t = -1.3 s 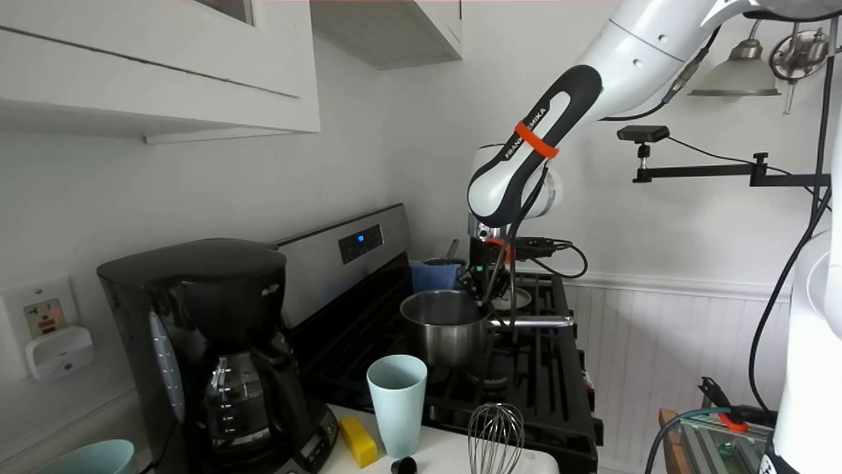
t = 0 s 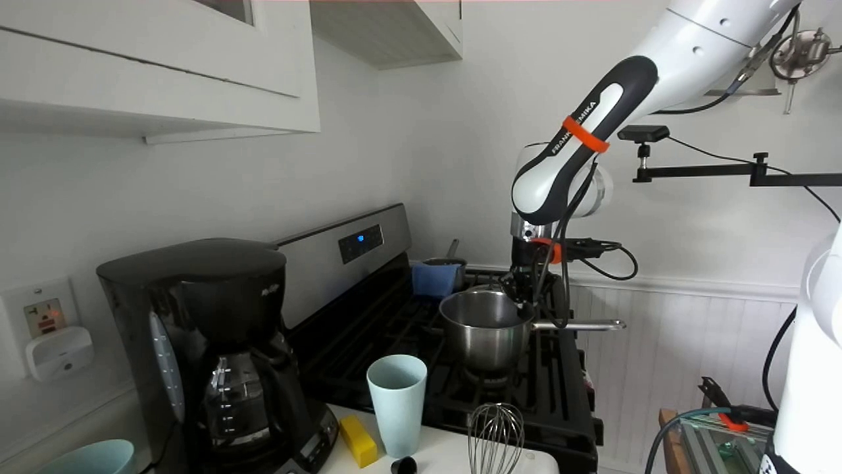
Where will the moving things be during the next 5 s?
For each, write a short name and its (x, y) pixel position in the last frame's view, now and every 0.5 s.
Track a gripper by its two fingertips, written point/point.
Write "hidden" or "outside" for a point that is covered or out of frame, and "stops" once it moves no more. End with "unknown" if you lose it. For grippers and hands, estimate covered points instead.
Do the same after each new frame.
glass pot lid: (499, 295) (499, 295) (499, 295) (499, 295) (499, 295) (499, 295) (499, 295) (500, 294) (499, 291) (496, 282) (491, 270)
gripper: (526, 317)/(522, 317) (540, 308)/(518, 312) (523, 260)/(492, 267) (519, 256)/(488, 262) (521, 256)/(490, 257) (522, 271)/(491, 273) (515, 282)/(491, 285) (506, 287)/(497, 289) (503, 287)/(498, 288) (499, 276)/(494, 277) (495, 260)/(490, 261)

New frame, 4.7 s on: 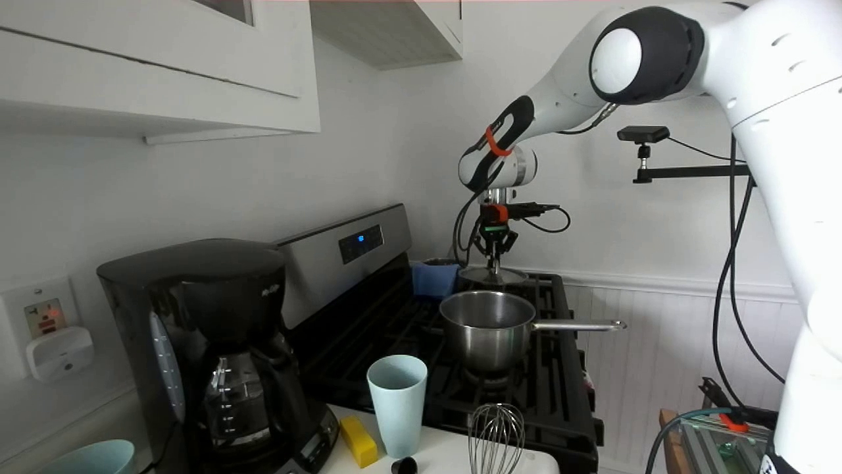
glass pot lid: (493, 275) (488, 265) (491, 273) (494, 281) (493, 288) (491, 296) (486, 305) stops
gripper: (497, 267)/(492, 268) (493, 257)/(488, 258) (491, 262)/(486, 262) (496, 269)/(491, 271) (495, 278)/(490, 279) (493, 286)/(488, 288) (487, 294)/(483, 296) (487, 293)/(482, 296) (487, 294)/(482, 296) (490, 296)/(485, 298) (495, 293)/(481, 299)

